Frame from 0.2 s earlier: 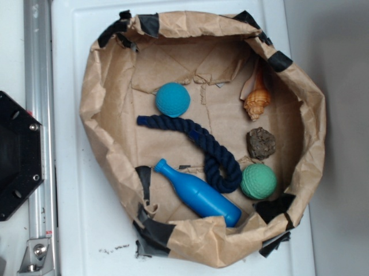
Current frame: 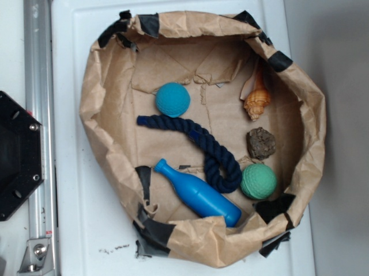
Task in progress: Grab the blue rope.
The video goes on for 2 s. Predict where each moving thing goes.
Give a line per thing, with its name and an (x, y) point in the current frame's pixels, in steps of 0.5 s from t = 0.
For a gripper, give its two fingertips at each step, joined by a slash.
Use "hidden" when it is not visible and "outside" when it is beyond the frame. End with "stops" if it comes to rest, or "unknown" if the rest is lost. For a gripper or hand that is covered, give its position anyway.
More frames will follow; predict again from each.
blue plastic bottle: (200, 195) (200, 195) (200, 195) (199, 199) (195, 211)
black robot gripper: outside outside (191, 152)/(201, 118) (214, 171)/(224, 138) (214, 175)/(226, 145)

